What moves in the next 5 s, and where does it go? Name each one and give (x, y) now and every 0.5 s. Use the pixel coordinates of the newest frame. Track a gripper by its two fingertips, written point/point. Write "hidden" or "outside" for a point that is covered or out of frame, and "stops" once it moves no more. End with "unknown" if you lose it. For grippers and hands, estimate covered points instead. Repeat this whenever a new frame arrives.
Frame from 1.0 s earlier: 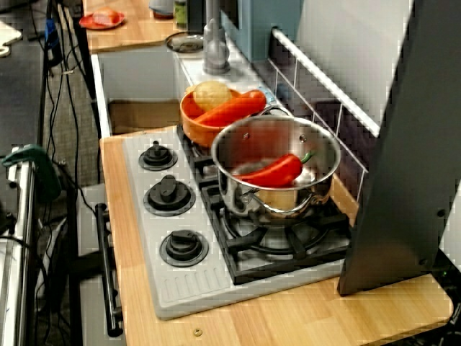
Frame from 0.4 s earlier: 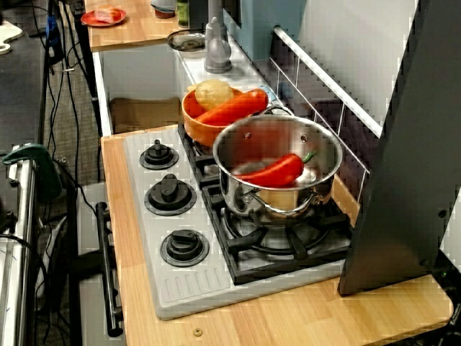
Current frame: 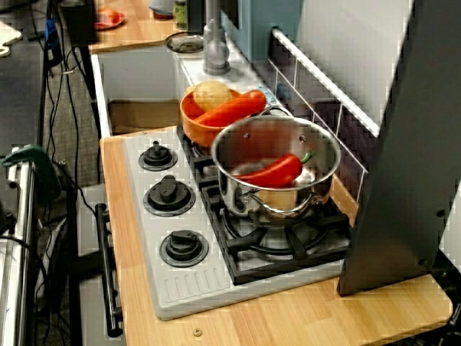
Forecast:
steel pot: (276, 167) (276, 167) (276, 167) (276, 167) (277, 167) (276, 167) (276, 167) (274, 168) (264, 170) (256, 172) (251, 172)
red chili pepper: (277, 172) (277, 172) (277, 172) (277, 172) (277, 172) (277, 172) (277, 172) (275, 173) (266, 174) (258, 175) (254, 176)
black robot gripper: (84, 43)/(75, 16) (194, 88)/(176, 59) (259, 121)/(237, 89) (288, 142)/(268, 109) (274, 161)/(256, 128) (266, 166)/(251, 133) (259, 171)/(245, 138) (252, 176)/(240, 143) (246, 179)/(238, 148) (241, 182)/(235, 152) (240, 185)/(234, 155)

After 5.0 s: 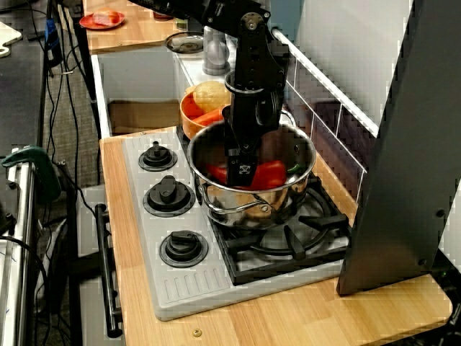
black robot gripper: (240, 185)/(234, 155) (239, 185)/(234, 156) (242, 185)/(237, 159) (243, 179)/(238, 157) (239, 155)/(233, 133) (236, 125)/(229, 105) (235, 118)/(227, 98) (243, 126)/(232, 104) (256, 143)/(242, 119) (260, 159)/(245, 131) (253, 174)/(241, 145)

